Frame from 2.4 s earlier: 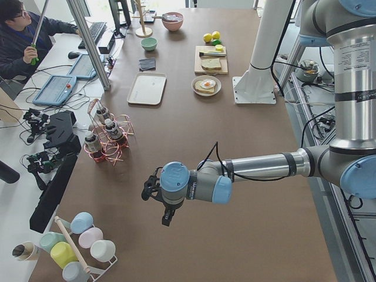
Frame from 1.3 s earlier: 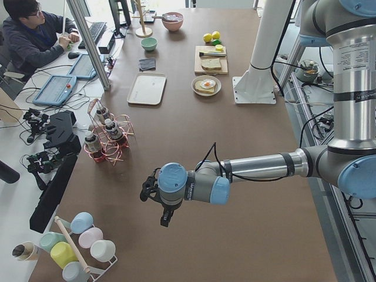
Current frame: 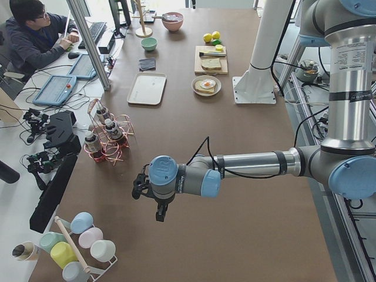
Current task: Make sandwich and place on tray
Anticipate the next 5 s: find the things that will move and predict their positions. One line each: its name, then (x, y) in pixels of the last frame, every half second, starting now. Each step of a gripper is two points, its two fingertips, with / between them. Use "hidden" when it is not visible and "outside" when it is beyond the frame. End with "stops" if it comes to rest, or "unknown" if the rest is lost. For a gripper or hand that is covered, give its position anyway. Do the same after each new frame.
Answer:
robot's left gripper: (162, 215)/(167, 194) (155, 205)/(162, 184) (139, 179)/(151, 161) (137, 156)/(149, 140) (151, 137)/(157, 122) (166, 115)/(168, 101) (171, 104)/(173, 90) (171, 102)/(173, 88) stops
robot's right gripper: (194, 9)/(193, 4) (190, 7)/(188, 2) (183, 6)/(181, 1) (182, 9)/(180, 6) (182, 22)/(182, 19) (192, 37)/(193, 35) (207, 50)/(207, 47) (213, 56)/(213, 54) (217, 59)/(216, 57) stops

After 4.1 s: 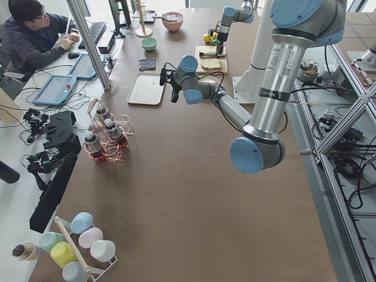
plain bread slice: (211, 64) (211, 64) (211, 64) (211, 64) (209, 64) (207, 65) (207, 69) (206, 76) (206, 81) stops
robot's right gripper: (217, 59)/(216, 57) (218, 61)/(217, 58) (217, 61)/(216, 59) (217, 61)/(217, 61) (214, 57)/(214, 56) (213, 58)/(213, 58) (213, 67)/(213, 67) (213, 75)/(213, 74) (213, 76)/(213, 76) stops

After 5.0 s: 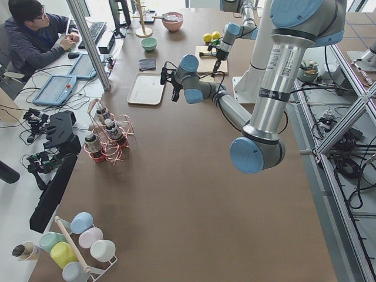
robot's left gripper: (172, 100)/(174, 86) (172, 100)/(174, 86) (177, 100)/(179, 87) (187, 102)/(188, 89) (198, 103)/(199, 91) (202, 100)/(203, 91) (204, 100)/(204, 92) (204, 98)/(204, 92) (204, 98)/(204, 93) stops
robot's right gripper: (211, 78)/(212, 78) (210, 78)/(211, 75) (199, 66)/(200, 61) (184, 47)/(185, 41) (175, 28)/(176, 23) (175, 18)/(175, 13) stops

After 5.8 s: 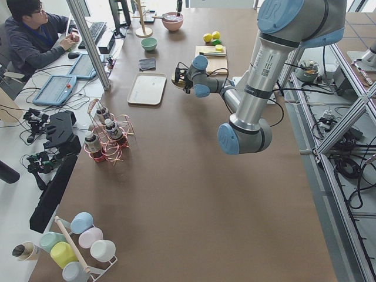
plain bread slice: (184, 77) (170, 77) (155, 77) (145, 78) (145, 83) stops
round white plate: (186, 79) (171, 79) (157, 78) (147, 79) (147, 84) stops
robot's left gripper: (185, 91)/(185, 90) (163, 90)/(163, 89) (148, 88)/(148, 88) (145, 88)/(145, 88) (145, 89)/(146, 87) (145, 90)/(147, 81) (159, 87)/(161, 75) (169, 89)/(172, 77) (166, 117)/(170, 104) (160, 158)/(168, 142) (158, 180)/(166, 162)
robot's right gripper: (178, 17)/(178, 11) (180, 17)/(179, 11) (180, 16)/(179, 11) (180, 16)/(179, 11) (180, 16)/(179, 11) (180, 16)/(179, 11) (183, 17)/(183, 12) (186, 11)/(186, 7) (192, 1)/outside outside (196, 4)/outside

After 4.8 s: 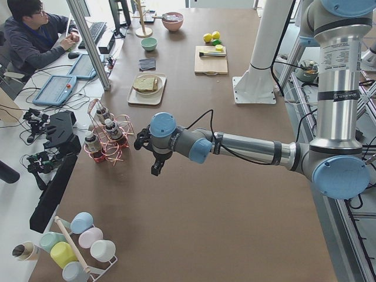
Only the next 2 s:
robot's left gripper: (158, 173)/(167, 156) (157, 188)/(166, 169) (166, 202)/(173, 182) (174, 213)/(179, 192) (175, 215)/(180, 193)

